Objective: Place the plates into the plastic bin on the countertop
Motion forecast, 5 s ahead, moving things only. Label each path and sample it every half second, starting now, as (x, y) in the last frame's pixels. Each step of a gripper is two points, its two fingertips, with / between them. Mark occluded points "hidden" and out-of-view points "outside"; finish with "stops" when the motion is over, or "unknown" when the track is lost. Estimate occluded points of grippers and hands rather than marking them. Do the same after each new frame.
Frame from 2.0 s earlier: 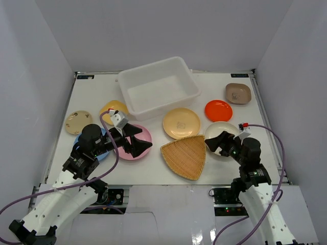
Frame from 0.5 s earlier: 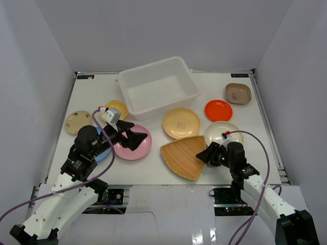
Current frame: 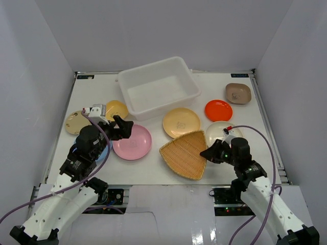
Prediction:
woven fan-shaped plate: (185, 154) (175, 99) (162, 70) (153, 85) (149, 94) (149, 93) (149, 93) stops
pink round plate: (132, 142) (132, 142) (132, 142) (132, 142) (132, 142) (131, 142) (132, 135) (154, 100) (160, 72) (149, 90) (148, 90)
cream round plate: (224, 138) (224, 138) (224, 138) (224, 138) (224, 138) (224, 138) (224, 139) (225, 140) (224, 139) (218, 133) (198, 94)
blue round plate: (92, 144) (92, 144) (92, 144) (92, 144) (92, 144) (91, 145) (87, 147) stops
robot's left gripper: (116, 121)/(132, 121) (109, 123)/(126, 119) (121, 124)/(137, 123) (139, 138)/(148, 138) (140, 145)/(151, 147) (145, 147)/(150, 148) (149, 147)/(149, 147) (177, 92)/(177, 92) (174, 78)/(174, 78) (161, 85)/(175, 90) (137, 76)/(156, 77)
robot's right gripper: (200, 153)/(201, 153) (194, 87)/(194, 87) (175, 67)/(176, 67) (165, 84)/(166, 84) (162, 81)/(171, 81) (188, 107)/(198, 106) (204, 135)/(215, 135) (205, 145)/(211, 145) (204, 144)/(205, 144) (204, 132)/(204, 132) (185, 97)/(185, 97)

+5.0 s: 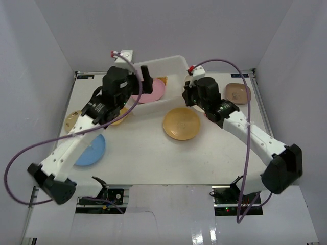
cream round plate: (197, 92) (158, 72) (148, 86) (145, 89) stops
blue round plate: (86, 148) (87, 148) (87, 148) (87, 148) (87, 148) (87, 148) (98, 138) (125, 106) (142, 79) (144, 87) (145, 89)
yellow round plate: (181, 124) (181, 124) (181, 124) (181, 124) (181, 124) (181, 124) (181, 127) (185, 130) (191, 121) (189, 107) (160, 82)
robot's left gripper: (133, 79)/(152, 79) (104, 133)/(123, 129) (104, 147)/(123, 145) (96, 152)/(111, 147) (102, 144)/(114, 141) (103, 141)/(108, 140) (111, 142)/(111, 142) (134, 80)/(134, 80) (159, 78)/(159, 78) (149, 73)/(165, 72) (99, 116)/(117, 110)
robot's right gripper: (183, 94)/(183, 94) (140, 75)/(140, 75) (138, 93)/(143, 87) (157, 106)/(163, 100) (170, 132)/(177, 126) (170, 139)/(177, 131) (172, 139)/(172, 139) (175, 139)/(175, 139) (182, 135)/(182, 135) (178, 123)/(178, 123) (143, 92)/(143, 92)

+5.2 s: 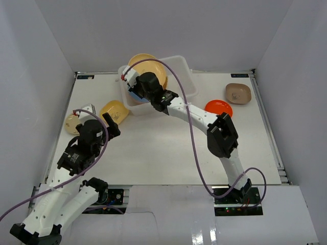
yellow round plate: (147, 72) (144, 81) (146, 87) stops
yellow square plate: (114, 112) (114, 112) (114, 112) (115, 112) (114, 109) (106, 98) (130, 77) (149, 74) (148, 84) stops
brown square plate: (238, 93) (238, 93) (238, 93) (238, 93) (238, 93) (238, 93) (235, 94) (231, 80) (195, 63) (154, 68) (146, 73)
robot's left gripper: (99, 131)/(116, 124) (107, 139)/(120, 129) (103, 134)/(112, 121) (104, 124)/(109, 116) (106, 118)/(106, 118) (99, 111)/(99, 111) (113, 73)/(113, 73) (139, 79)/(139, 79) (132, 87)/(144, 81) (86, 102)/(96, 91) (74, 133)/(81, 118)
robot's right gripper: (135, 85)/(135, 85) (130, 96)/(134, 87) (187, 79)/(194, 77) (233, 98)/(241, 103) (244, 103)/(252, 111) (243, 100)/(248, 108) (243, 102)/(244, 103) (247, 93)/(247, 93) (206, 63)/(206, 63) (168, 70)/(168, 70) (159, 71)/(159, 71)

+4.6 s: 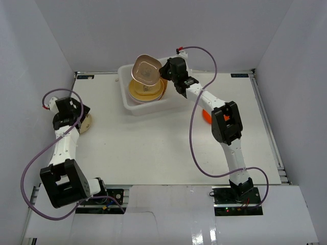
brown square plate: (147, 70) (146, 74) (147, 83) stops
small beige patterned plate: (78, 122) (78, 122) (78, 122) (78, 122) (84, 118) (90, 111) (110, 94) (136, 73) (146, 74) (146, 79) (147, 82)
orange round plate: (216, 113) (216, 113) (216, 113) (216, 113) (216, 113) (215, 113) (216, 103) (218, 90) (196, 80) (165, 76) (148, 78)
robot's left gripper: (78, 122)/(87, 109) (72, 136)/(78, 121) (72, 141)/(77, 126) (79, 134)/(80, 129) (81, 129)/(81, 128) (85, 123)/(85, 123) (88, 113)/(88, 112) (121, 73)/(121, 72) (136, 87)/(137, 86) (124, 77)/(135, 68) (120, 89)/(132, 83)
robot's right gripper: (161, 70)/(161, 70) (159, 70)/(159, 70) (155, 69)/(164, 69) (205, 74)/(212, 76) (231, 103)/(239, 110) (227, 111)/(230, 115) (227, 116)/(227, 116) (234, 99)/(234, 99) (202, 65)/(202, 65) (167, 65)/(167, 65) (155, 74)/(161, 77)

